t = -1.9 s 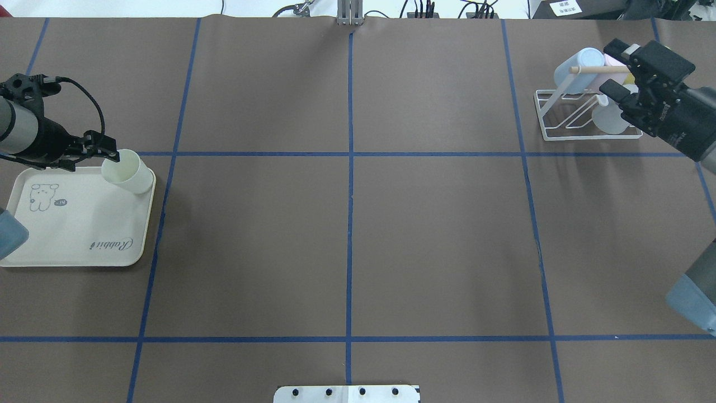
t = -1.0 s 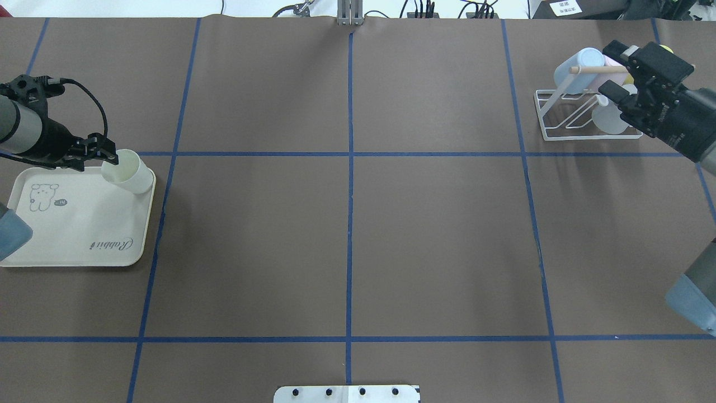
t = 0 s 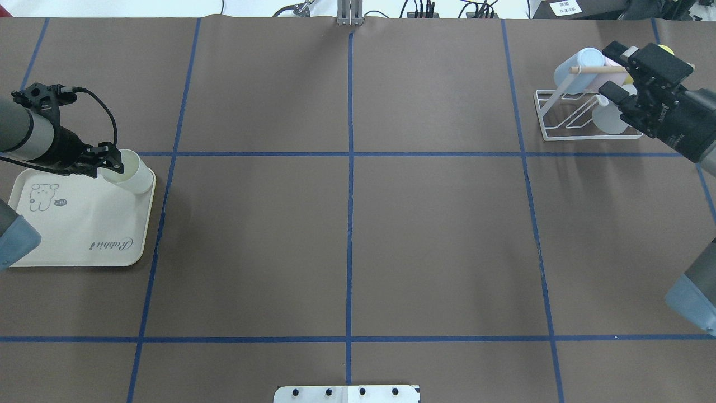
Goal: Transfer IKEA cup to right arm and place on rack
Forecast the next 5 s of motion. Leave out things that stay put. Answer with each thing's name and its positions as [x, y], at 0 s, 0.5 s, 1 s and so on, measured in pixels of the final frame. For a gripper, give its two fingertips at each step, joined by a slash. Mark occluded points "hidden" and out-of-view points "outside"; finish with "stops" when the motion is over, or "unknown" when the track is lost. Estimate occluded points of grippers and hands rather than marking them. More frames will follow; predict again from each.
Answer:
white plastic cup: [128, 171] [119, 162] [111, 153] [120, 122] [137, 82] [185, 70] [234, 69] [282, 99] [301, 109] [298, 108] [294, 107]
robot's left gripper: [97, 173]/[122, 168] [108, 174]/[118, 173] [103, 165]/[104, 165] [72, 134]/[74, 133] [116, 92]/[117, 91] [161, 74]/[162, 73] [226, 89]/[226, 88] [275, 119]/[275, 118] [298, 133]/[297, 132] [295, 130]/[295, 129] [291, 128]/[291, 127]
robot's right gripper: [607, 48]/[603, 84] [607, 48]/[603, 84] [607, 49]/[603, 84] [600, 55]/[597, 90] [585, 69]/[580, 103] [570, 81]/[559, 118] [558, 90]/[540, 129] [520, 106]/[501, 146] [443, 106]/[433, 147] [343, 103]/[347, 144] [325, 105]/[333, 144]

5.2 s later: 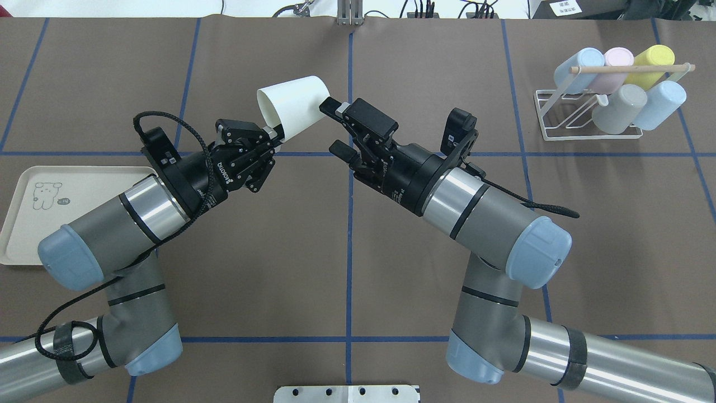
white plastic cup: [293, 106] [296, 107] [302, 106] [308, 109] [312, 112] [314, 114] [318, 118] [322, 125] [324, 129] [322, 132] [325, 124]
robot's left gripper: [291, 128]/[291, 127] [295, 129]/[295, 127] [300, 128]/[300, 127] [307, 131]/[307, 130] [311, 132]/[311, 131] [313, 135]/[313, 134] [317, 137]/[317, 136] [323, 143]/[323, 142] [325, 146]/[325, 145] [325, 153]/[321, 137] [312, 169]/[301, 129]
robot's right gripper: [325, 105]/[333, 143] [319, 95]/[329, 134] [322, 93]/[333, 131] [323, 92]/[334, 131] [324, 94]/[334, 132] [324, 94]/[335, 132] [324, 95]/[335, 132] [326, 94]/[336, 132] [324, 93]/[334, 131] [322, 99]/[331, 128] [325, 93]/[333, 122]

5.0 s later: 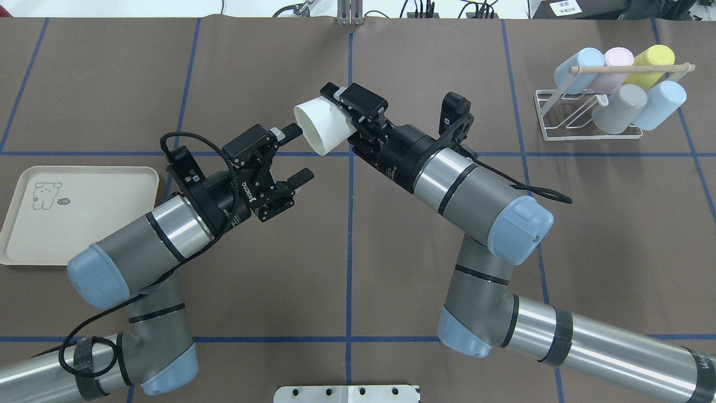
white plastic cup: [326, 123] [367, 65] [407, 34] [445, 17] [479, 9] [530, 13] [570, 24] [588, 36] [606, 48] [622, 60] [618, 69]
robot's left gripper: [311, 169]/[300, 129] [298, 161]/[288, 122] [281, 156]/[281, 126] [249, 131]/[263, 108] [200, 110]/[229, 92] [130, 98]/[169, 87] [61, 117]/[107, 116] [24, 131]/[69, 133] outside/[18, 158] outside outside
robot's right gripper: [326, 90]/[335, 119] [370, 31]/[375, 62] outside/[420, 27] outside/[468, 3] outside outside [557, 13]/[596, 19] [584, 29]/[624, 34] [601, 41]/[641, 45] [600, 51]/[639, 55] [600, 60]/[638, 63]

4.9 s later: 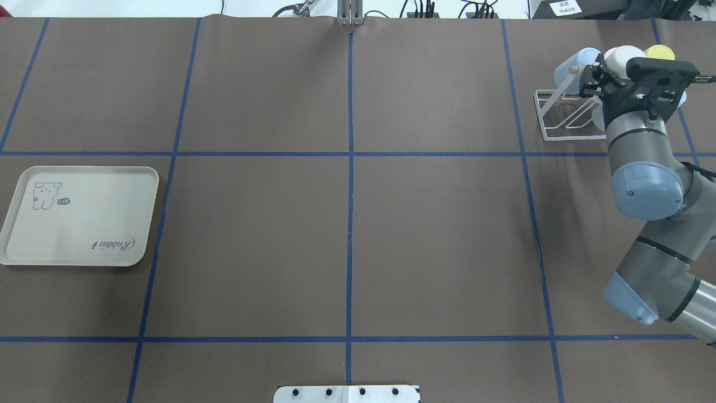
white plastic cup: [619, 67] [613, 73] [611, 78] [610, 81] [609, 83] [598, 95] [584, 112] stops
robot's right gripper: [600, 58]/[639, 62] [596, 64]/[634, 67] [591, 68]/[629, 71] [591, 71]/[629, 74] [592, 73]/[629, 76] [590, 75]/[627, 78] [584, 77]/[623, 80] [574, 75]/[622, 79] [575, 67]/[625, 70] [623, 55]/[677, 53] outside

